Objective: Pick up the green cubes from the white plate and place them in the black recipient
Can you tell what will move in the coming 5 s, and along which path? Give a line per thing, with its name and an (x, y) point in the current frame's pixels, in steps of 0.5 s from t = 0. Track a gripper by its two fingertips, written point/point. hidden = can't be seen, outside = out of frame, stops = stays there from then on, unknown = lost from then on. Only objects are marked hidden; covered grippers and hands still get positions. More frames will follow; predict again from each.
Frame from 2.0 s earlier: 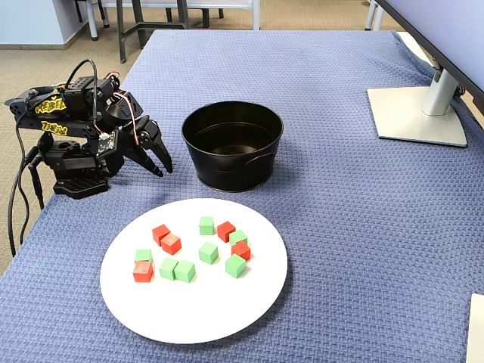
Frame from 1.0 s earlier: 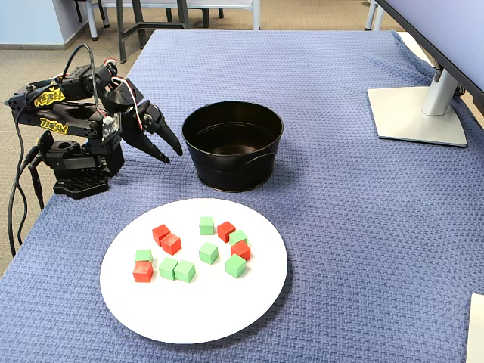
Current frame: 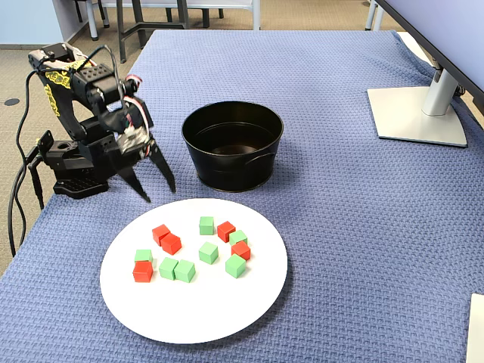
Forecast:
green cube: (144, 259) (144, 259) (144, 259) (144, 259) (144, 259) (144, 259) (144, 259) (144, 259) (142, 258) (139, 232) (158, 175)
gripper: (155, 205)/(166, 201) (137, 221)/(148, 218) (127, 238)/(146, 236) (126, 245)/(143, 244) (128, 258)/(145, 257) (129, 264)/(147, 264) (135, 274)/(154, 272) (137, 269)/(155, 267) (137, 267)/(147, 266) (133, 253)/(136, 253) (157, 167)/(160, 166)

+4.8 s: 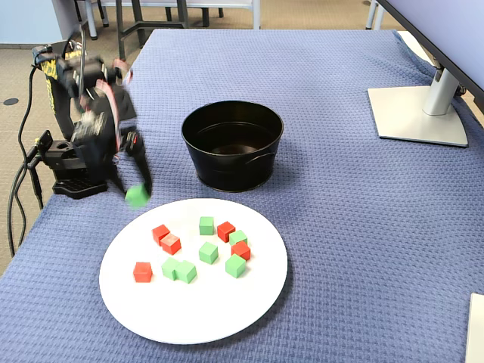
green cube: (137, 196) (190, 143) (231, 125) (243, 145) stops
green cube: (206, 225) (206, 225) (206, 225) (206, 225) (206, 225) (206, 225) (206, 225) (205, 220) (207, 156) (214, 125) (222, 138)
gripper: (134, 208)/(137, 207) (197, 123)/(199, 121) (221, 111)/(239, 98) (187, 176)/(203, 172) (190, 215)/(217, 212) (192, 224)/(224, 221) (200, 231)/(225, 229) (204, 232)/(207, 232) (192, 162)/(195, 161) (226, 113)/(237, 106) (192, 168)/(227, 152)

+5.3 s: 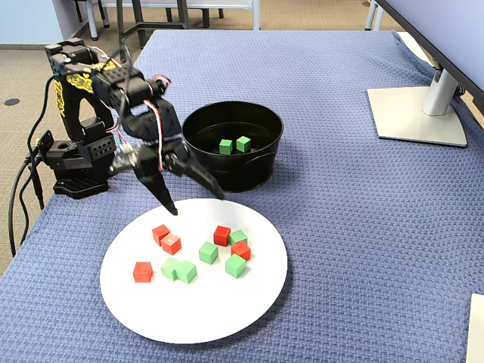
green cube: (209, 253) (209, 253) (209, 253) (209, 253) (209, 253) (209, 253) (207, 252) (197, 206) (213, 135) (231, 126) (234, 151)
gripper: (181, 216)/(216, 210) (187, 242)/(218, 241) (194, 253)/(213, 253) (190, 260)/(213, 262) (192, 259)/(209, 262) (203, 253)/(220, 256) (207, 255)/(212, 255) (196, 236)/(199, 236) (220, 124)/(222, 123) (228, 111)/(252, 98) (192, 208)/(195, 207)

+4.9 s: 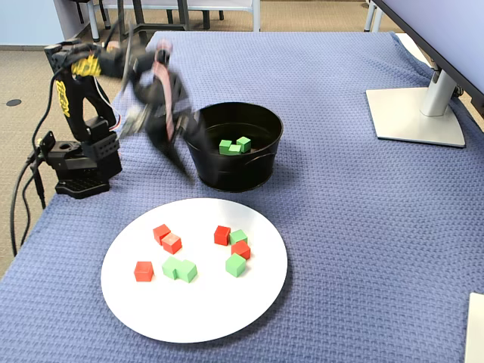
green cube: (186, 271) (186, 271) (186, 271) (186, 271) (186, 271) (186, 271) (186, 271) (185, 271) (181, 271) (192, 184) (234, 129)
green cube: (171, 268) (171, 268) (171, 268) (171, 268) (171, 268) (169, 271) (165, 274) (163, 275) stops
gripper: (198, 187)/(209, 184) (188, 235)/(211, 236) (184, 253)/(206, 257) (184, 262)/(205, 267) (186, 268)/(205, 273) (188, 271)/(207, 276) (182, 275)/(196, 279) (181, 275)/(192, 278) (182, 275)/(184, 276) (193, 188)/(195, 188) (228, 123)/(238, 118)

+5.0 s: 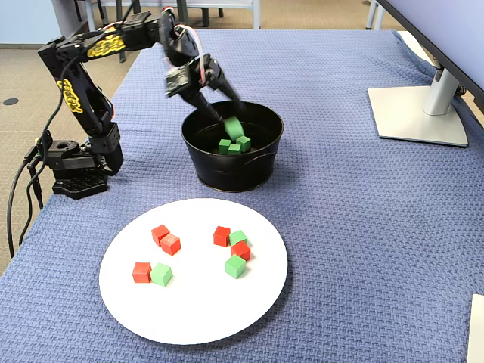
green cube: (234, 129) (257, 154) stops
green cube: (161, 275) (161, 275) (161, 275) (161, 275) (161, 275) (161, 274) (160, 274) (159, 274) (159, 266) (174, 213) (219, 133)
gripper: (228, 123)/(238, 118) (211, 148)/(227, 140) (175, 228)/(188, 228) (168, 249)/(193, 252) (167, 265)/(191, 269) (162, 273)/(183, 277) (162, 274)/(182, 278) (158, 278)/(173, 281) (158, 278)/(161, 279) (172, 210)/(175, 210) (229, 127)/(231, 126)

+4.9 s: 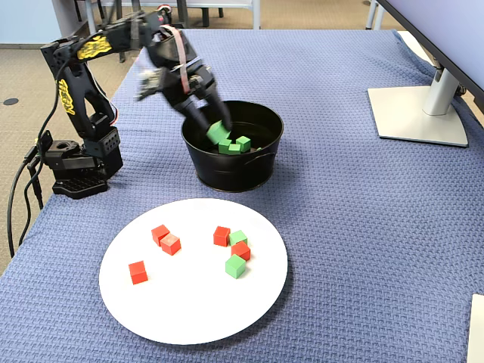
gripper: (220, 136)/(223, 135) (229, 112)/(255, 98) (186, 203)/(190, 202) (192, 247)/(215, 249) (198, 266)/(229, 273) (210, 267)/(232, 278) (217, 253)/(233, 266) (225, 254)/(241, 266) (225, 258)/(242, 268) (224, 266)/(241, 275) (227, 270)/(242, 278)

